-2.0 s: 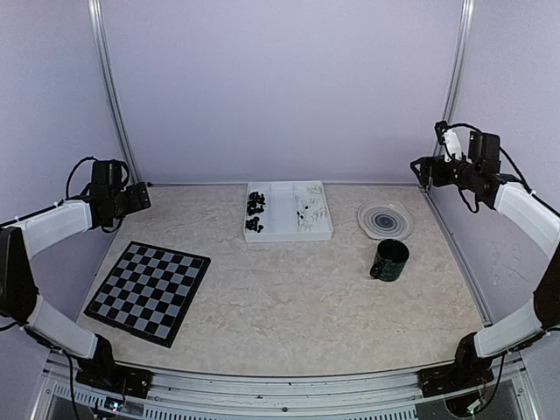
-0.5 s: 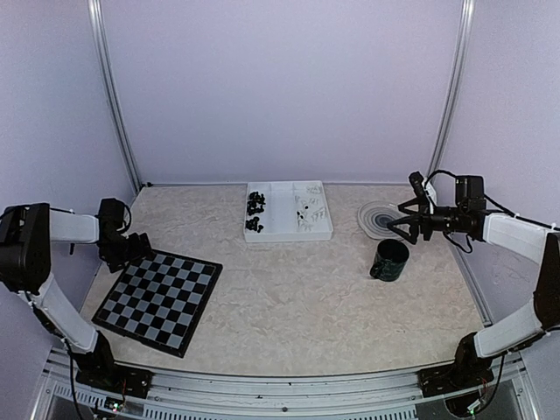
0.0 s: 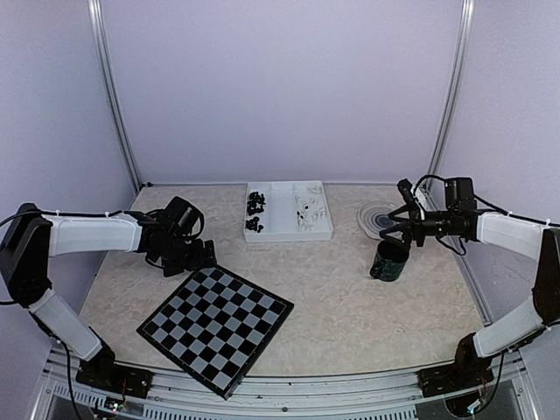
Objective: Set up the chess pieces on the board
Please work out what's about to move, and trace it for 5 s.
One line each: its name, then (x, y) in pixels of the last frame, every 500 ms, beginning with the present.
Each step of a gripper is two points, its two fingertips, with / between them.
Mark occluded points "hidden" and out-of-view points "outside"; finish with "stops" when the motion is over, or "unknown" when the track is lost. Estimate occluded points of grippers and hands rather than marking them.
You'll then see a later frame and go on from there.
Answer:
black and grey chessboard: (215, 325) (215, 325) (232, 327) (271, 314) (283, 309) (284, 308) (285, 308) (285, 308) (284, 314) stops
white tray of chess pieces: (288, 212) (288, 212) (288, 212) (288, 212) (288, 212) (288, 212) (285, 212) (277, 220) (284, 230) stops
white chess rook: (304, 228) (304, 228) (304, 228) (304, 228) (304, 228) (304, 228) (303, 228) (295, 237) (303, 252) stops
white chess pawn: (319, 215) (319, 215) (319, 215) (319, 215) (319, 215) (319, 215) (317, 215) (310, 225) (319, 241) (318, 242) hidden
white chess pawn: (321, 211) (321, 211) (321, 211) (321, 211) (321, 211) (321, 211) (319, 211) (312, 222) (321, 238) (320, 240) hidden
robot's left gripper: (183, 270)/(214, 262) (157, 300)/(189, 290) (176, 308)/(207, 298) (221, 307)/(253, 301) (228, 282)/(262, 280) (235, 206)/(249, 202) (241, 228)/(243, 227) (232, 239)/(232, 238) (238, 250)/(238, 250) (230, 231)/(249, 232) (210, 190)/(229, 189)
robot's right gripper: (380, 234)/(388, 216) (329, 308)/(325, 280) (313, 314)/(313, 287) (336, 283)/(345, 259) (342, 269)/(351, 244) (341, 255)/(349, 229) (342, 261)/(349, 237) (342, 263)/(349, 239) (338, 255)/(345, 232) (322, 234)/(327, 220) (306, 249)/(310, 238)

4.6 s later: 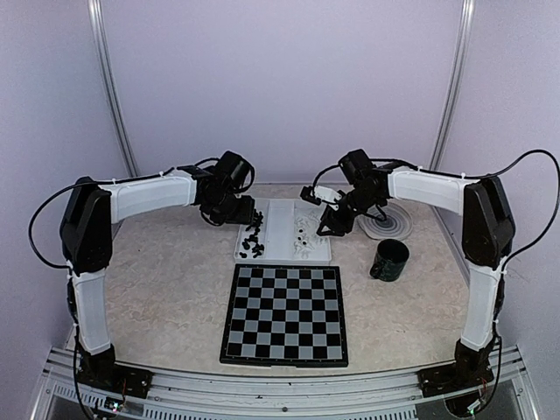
white chess rook: (302, 253) (302, 253) (302, 253) (303, 251) (297, 243) (249, 300) (239, 345) (233, 348) stops
robot's left gripper: (231, 219)/(251, 219) (205, 194)/(223, 193) (205, 190)/(223, 189) (205, 190)/(223, 189) (205, 189)/(223, 187) (203, 183)/(222, 181) (198, 176)/(217, 174) (198, 175)/(217, 174) (199, 176)/(218, 174) (202, 176)/(221, 175) (242, 189)/(255, 192)
robot's right gripper: (319, 233)/(324, 220) (305, 251)/(309, 240) (302, 253)/(305, 246) (304, 253)/(304, 251) (299, 237)/(299, 234) (248, 299)/(247, 296) (237, 347)/(236, 344) (230, 349)/(228, 346) (230, 350)/(229, 346) (237, 346)/(230, 330) (304, 229)/(304, 222)

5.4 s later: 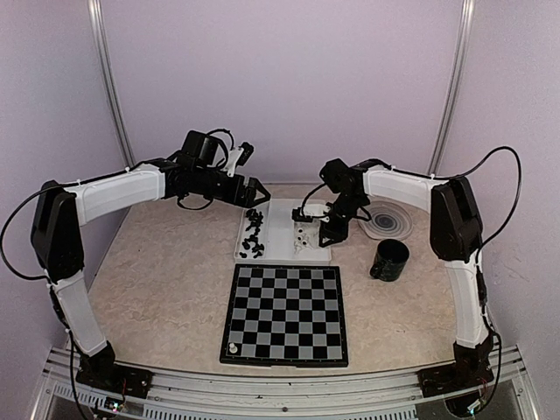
white chess pawn: (318, 242) (318, 242) (318, 242) (315, 242) (286, 245) (244, 309) (238, 324) (235, 333) (235, 334) (233, 332) (231, 329)
robot's left gripper: (246, 192)/(269, 197) (252, 194)/(273, 199) (254, 195)/(274, 200) (255, 195)/(274, 200) (245, 187)/(267, 191) (225, 176)/(250, 175) stops
robot's right gripper: (322, 245)/(323, 237) (318, 237)/(319, 229) (319, 244)/(319, 239) (318, 243)/(318, 241) (288, 241)/(287, 239) (245, 309)/(244, 307) (242, 324)/(241, 322) (238, 336)/(237, 334) (236, 335)/(235, 334) (234, 334)/(229, 325) (240, 320)/(235, 312)

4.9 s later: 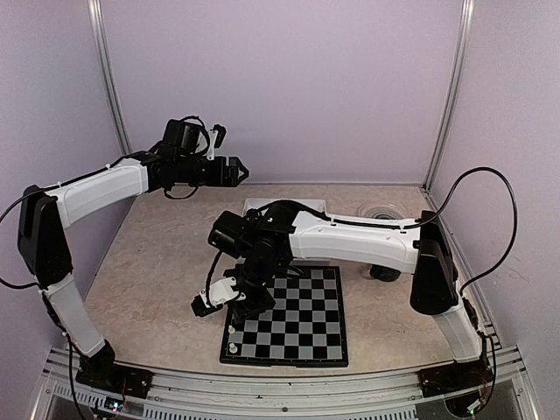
robot's left gripper: (222, 175)/(248, 174) (224, 243)/(225, 243) (229, 291)/(229, 291) (227, 314)/(227, 314) (231, 322)/(231, 322) (234, 327)/(234, 327) (234, 330)/(234, 330) (231, 307)/(231, 307) (236, 183)/(258, 187) (228, 205)/(248, 206) (229, 196)/(248, 197)
robot's right gripper: (238, 323)/(233, 314) (292, 259)/(290, 253) (324, 235)/(325, 228) (324, 232)/(325, 224) (323, 232)/(324, 225) (321, 234)/(322, 227) (320, 235)/(321, 228) (323, 234)/(325, 226) (322, 228)/(323, 220) (322, 239)/(323, 231) (322, 242)/(322, 238)

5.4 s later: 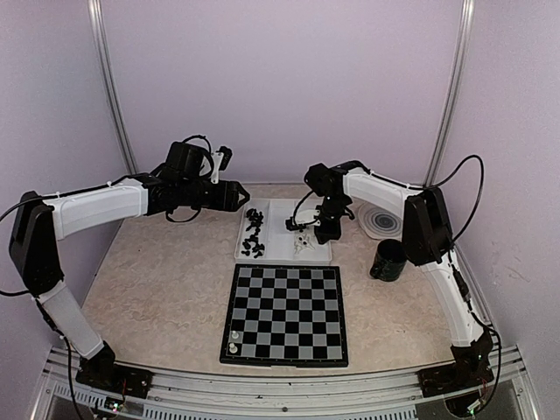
white chess pawn: (319, 241) (299, 243) (268, 288) (252, 326) (248, 335) stops
robot's left gripper: (229, 196)/(249, 198) (225, 194)/(245, 196) (216, 190)/(235, 190) stops
robot's right gripper: (322, 243)/(322, 241) (300, 228)/(299, 226) (268, 305)/(267, 303) (248, 327)/(247, 325) (245, 336)/(244, 334) (246, 338)/(244, 335) (248, 341)/(243, 332) (258, 344)/(251, 333) (260, 337)/(256, 330) (259, 337)/(256, 331) (256, 339)/(253, 333)

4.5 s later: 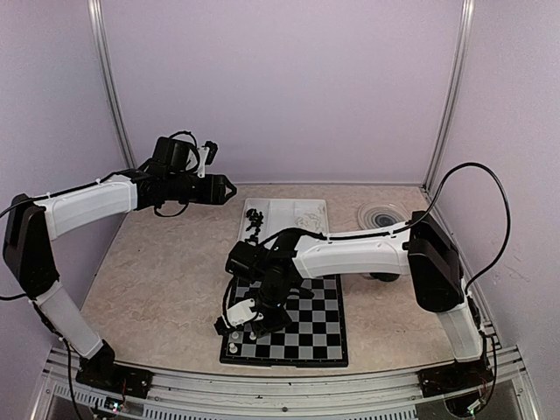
robot's left gripper: (216, 190)/(235, 191) (216, 190)/(235, 191) (216, 191)/(235, 191) (217, 191)/(236, 192) (216, 191)/(236, 193) (220, 200)/(239, 202) (222, 201)/(242, 204) (225, 202)/(245, 205) (229, 203)/(248, 207) stops
robot's right gripper: (259, 337)/(256, 331) (256, 339)/(253, 333) (255, 339)/(252, 333) (255, 341)/(250, 331) (288, 260)/(286, 247) (320, 216)/(321, 210) (317, 225)/(319, 218) (315, 228)/(317, 224) (315, 226)/(316, 225) (315, 217)/(318, 211) (314, 223)/(318, 216)

